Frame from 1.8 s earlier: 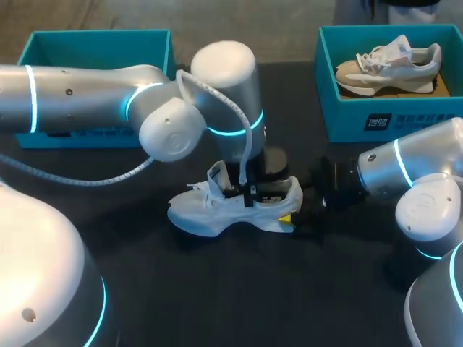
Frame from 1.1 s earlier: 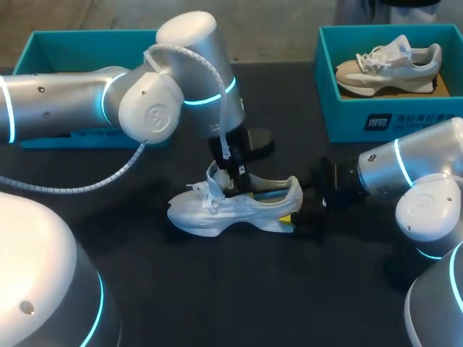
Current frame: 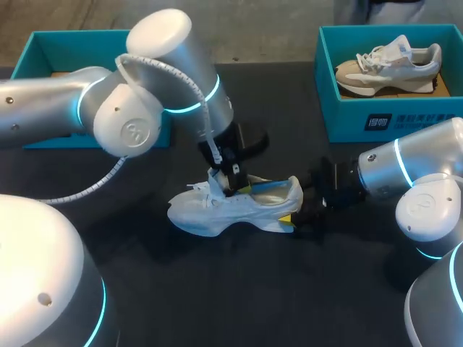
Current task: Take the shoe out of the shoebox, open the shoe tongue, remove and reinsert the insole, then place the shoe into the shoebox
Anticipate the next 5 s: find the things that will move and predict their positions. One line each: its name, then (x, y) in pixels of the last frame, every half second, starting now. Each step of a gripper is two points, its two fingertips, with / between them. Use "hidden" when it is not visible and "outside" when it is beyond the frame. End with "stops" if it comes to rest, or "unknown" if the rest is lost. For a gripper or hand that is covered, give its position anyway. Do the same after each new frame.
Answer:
robot's left gripper: (246, 188)/(247, 189) (252, 183)/(252, 184) (257, 182)/(259, 189) (256, 167)/(261, 200) (258, 169)/(263, 203) (262, 174)/(266, 202) (266, 180)/(270, 205) (265, 178)/(269, 203) (268, 175)/(272, 198) (269, 178)/(273, 197) (270, 182)/(273, 190)

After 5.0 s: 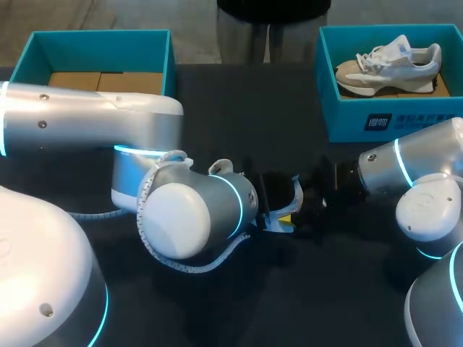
blue insole: (246, 196) (249, 195) (264, 184) (274, 159) (283, 134) (288, 124) (287, 119) (284, 103) (279, 87) (271, 79) (270, 78)
robot's left gripper: (270, 182)/(273, 190) (274, 185)/(275, 188) (286, 169)/(287, 172) (300, 145)/(301, 147) (311, 108)/(312, 110) (315, 101)/(316, 103) (317, 94)/(317, 96) (311, 79)/(311, 81) (302, 63)/(301, 64) (293, 53)/(293, 55) (292, 55)/(291, 57)

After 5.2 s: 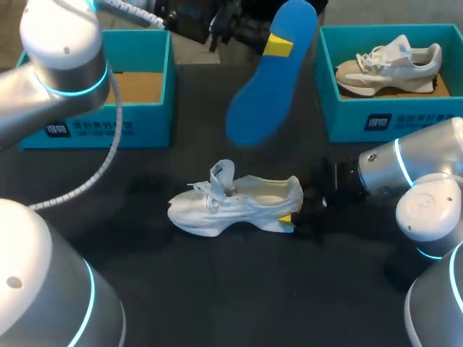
blue insole: (270, 77) (268, 90) (272, 85) (274, 81) (280, 85) (287, 93) (283, 101) (280, 103) stops
robot's left gripper: (291, 47)/(290, 48) (282, 45)/(282, 46) (272, 35)/(272, 35) (279, 20)/(278, 20) (289, 20)/(289, 20) (302, 28)/(302, 28) (291, 45)/(291, 44) (289, 47)/(288, 47) stops
robot's right gripper: (281, 220)/(283, 197) (281, 220)/(283, 197) (281, 220)/(283, 197) (281, 220)/(283, 197) (281, 220)/(283, 197) (281, 220)/(283, 197) (281, 220)/(283, 197) (281, 220)/(283, 197) (282, 223)/(284, 195) (285, 221)/(289, 192) (294, 215)/(300, 185)

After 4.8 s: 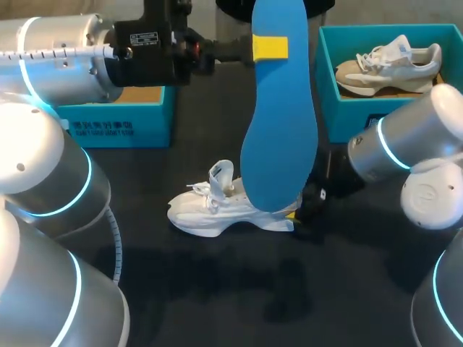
white sneaker: (235, 205) (235, 205) (235, 205) (235, 205) (235, 205) (235, 205) (235, 205) (235, 205) (235, 205) (234, 203) (231, 195)
robot's right gripper: (290, 218)/(295, 188) (299, 211)/(304, 180) (298, 211)/(302, 178) (295, 209)/(299, 176) (293, 207)/(297, 174) (293, 207)/(298, 174) (284, 195)/(287, 161) (268, 190)/(268, 159) (261, 195)/(261, 173) (258, 192)/(258, 191) (258, 195)/(258, 194)

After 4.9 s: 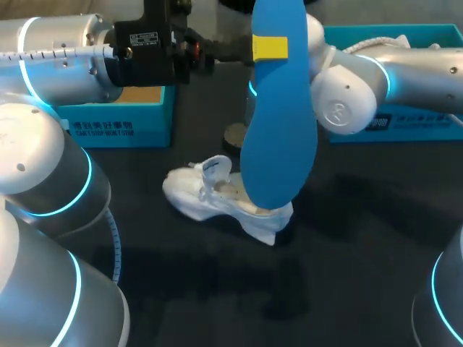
white sneaker: (229, 197) (237, 184) (245, 171) (247, 178) (248, 186) stops
robot's right gripper: (255, 194)/(256, 193) (264, 197)/(265, 196) (260, 184)/(261, 184) (255, 190)/(257, 190) (260, 199)/(261, 199) (252, 197)/(266, 197) (243, 191)/(278, 191) (244, 191)/(280, 191) (241, 176)/(276, 179) (251, 153)/(282, 159) (273, 125)/(299, 137)

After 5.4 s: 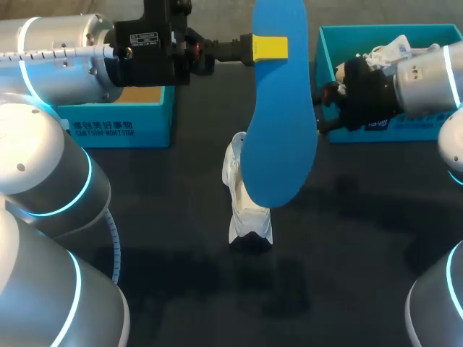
blue insole: (279, 103) (279, 103) (279, 103) (279, 103) (279, 103) (279, 102) (263, 96) (253, 80) (252, 78) (251, 76) (248, 88)
robot's left gripper: (288, 47)/(288, 47) (288, 47)/(288, 47) (288, 47)/(288, 47) (288, 47)/(288, 47) (288, 47)/(288, 47) (287, 49)/(287, 49) (268, 69)/(268, 71) (256, 63)/(255, 66) (253, 63)/(253, 66) (251, 66)/(250, 69) (241, 100)/(241, 103)
robot's right gripper: (283, 113)/(302, 129) (285, 88)/(297, 111) (291, 76)/(296, 104) (293, 67)/(293, 95) (287, 65)/(289, 97) stops

